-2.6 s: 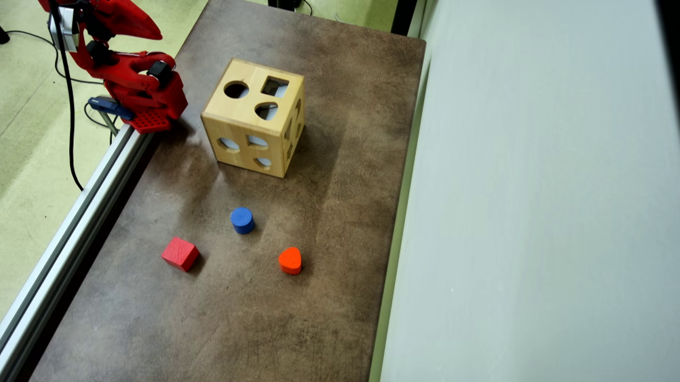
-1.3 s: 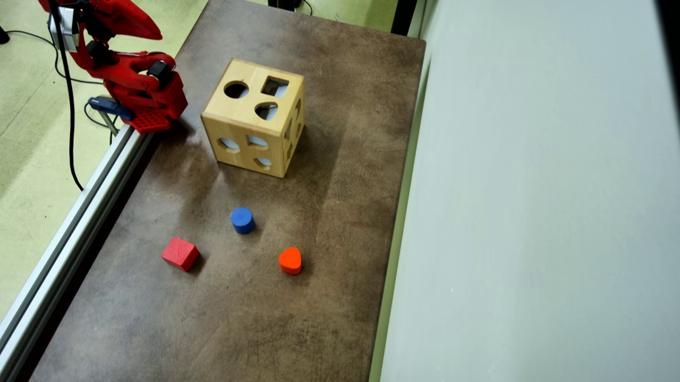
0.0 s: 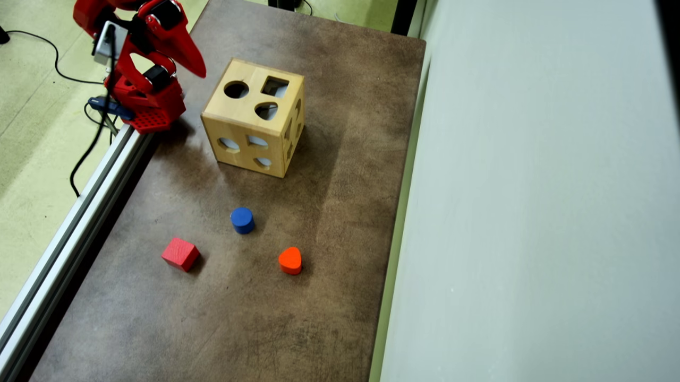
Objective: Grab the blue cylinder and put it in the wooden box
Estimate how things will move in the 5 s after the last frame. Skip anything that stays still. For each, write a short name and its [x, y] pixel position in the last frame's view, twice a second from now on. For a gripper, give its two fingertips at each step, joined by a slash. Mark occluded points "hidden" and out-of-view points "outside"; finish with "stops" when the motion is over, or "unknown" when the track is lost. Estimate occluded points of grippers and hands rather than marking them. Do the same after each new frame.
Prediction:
gripper: [210, 83]/[210, 83] [220, 146]/[220, 146] [231, 178]/[230, 177] [241, 196]/[235, 191] [234, 203]/[223, 193] [229, 206]/[213, 193] [230, 207]/[213, 195] [229, 207]/[205, 192] [221, 210]/[194, 190] [227, 218]/[200, 199] [233, 214]/[205, 196]

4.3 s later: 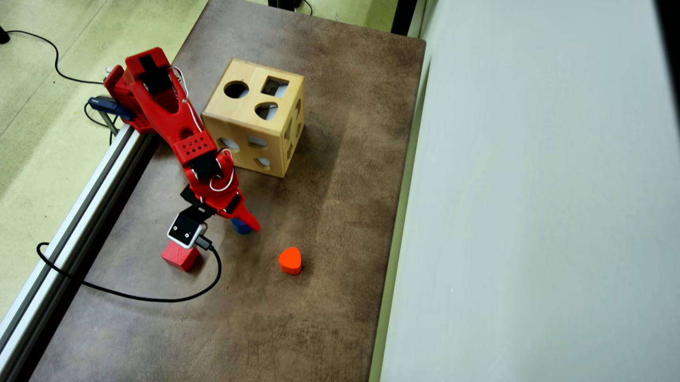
gripper: [222, 214]/[196, 193] [232, 216]/[204, 197] [233, 214]/[205, 196] [232, 215]/[204, 196] [232, 215]/[211, 201] [235, 221]/[215, 208] [236, 222]/[217, 210] [236, 222]/[221, 212] stops

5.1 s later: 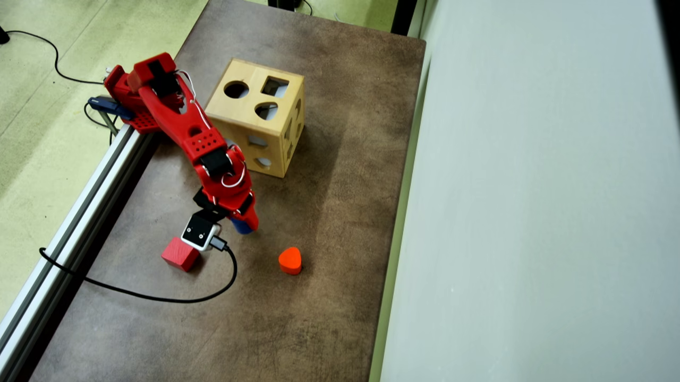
blue cylinder: [242, 221] [231, 192] [219, 151] [231, 110] [231, 87] [232, 81] [234, 82] [236, 84] [237, 85] stops
gripper: [238, 223]/[226, 215] [228, 196]/[216, 189] [218, 157]/[205, 152] [231, 112]/[216, 111] [229, 92]/[214, 94] [229, 87]/[213, 88] [230, 83]/[214, 85] [228, 85]/[212, 86] [230, 85]/[214, 86] [225, 88]/[209, 88] [237, 100]/[222, 100]

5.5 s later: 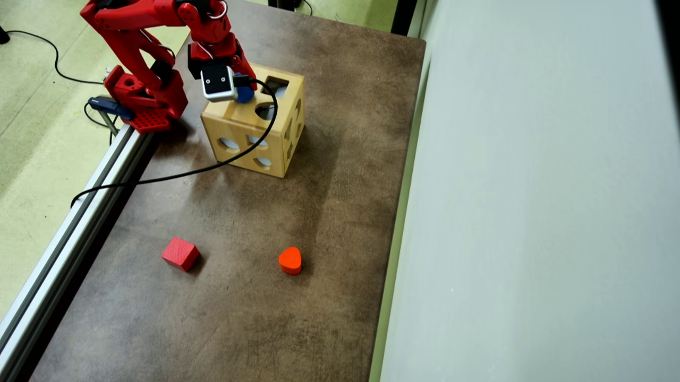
gripper: [236, 97]/[221, 98] [236, 86]/[221, 89] [231, 85]/[215, 87] [228, 89]/[212, 91] [228, 90]/[212, 91] [237, 91]/[220, 94] [235, 86]/[218, 90] [230, 89]/[214, 92] [229, 89]/[213, 92] [229, 89]/[203, 93] [228, 85]/[193, 92]

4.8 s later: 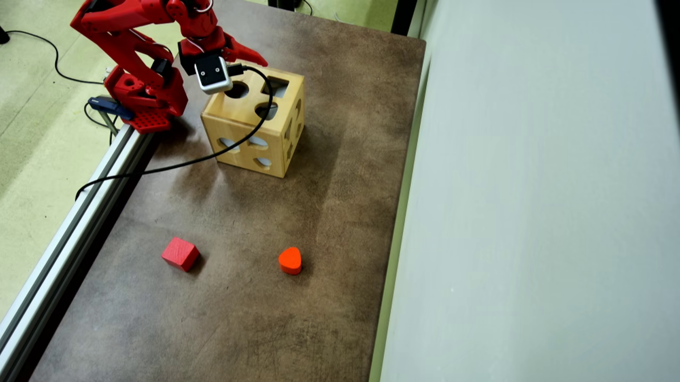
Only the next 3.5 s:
gripper: [228, 88]/[193, 94] [225, 85]/[198, 93] [209, 63]/[209, 63] [182, 46]/[181, 47] [172, 39]/[172, 40] stops

